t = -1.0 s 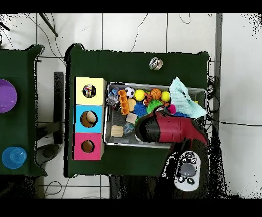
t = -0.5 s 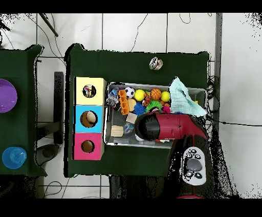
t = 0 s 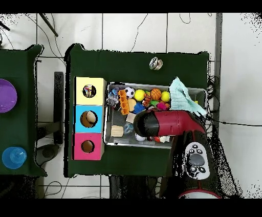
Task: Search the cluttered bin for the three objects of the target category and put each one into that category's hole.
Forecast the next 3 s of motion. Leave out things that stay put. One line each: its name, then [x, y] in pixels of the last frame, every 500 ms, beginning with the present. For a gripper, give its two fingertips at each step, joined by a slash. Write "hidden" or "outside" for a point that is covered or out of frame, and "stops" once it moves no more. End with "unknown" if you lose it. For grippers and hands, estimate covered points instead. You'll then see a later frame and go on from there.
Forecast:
pink and blue plush toy: [163, 109] [167, 104] stops
gripper: [159, 111]/[160, 112] [153, 108]/[160, 113] [151, 107]/[158, 112] [152, 105]/[159, 110] [154, 104]/[161, 110] stops

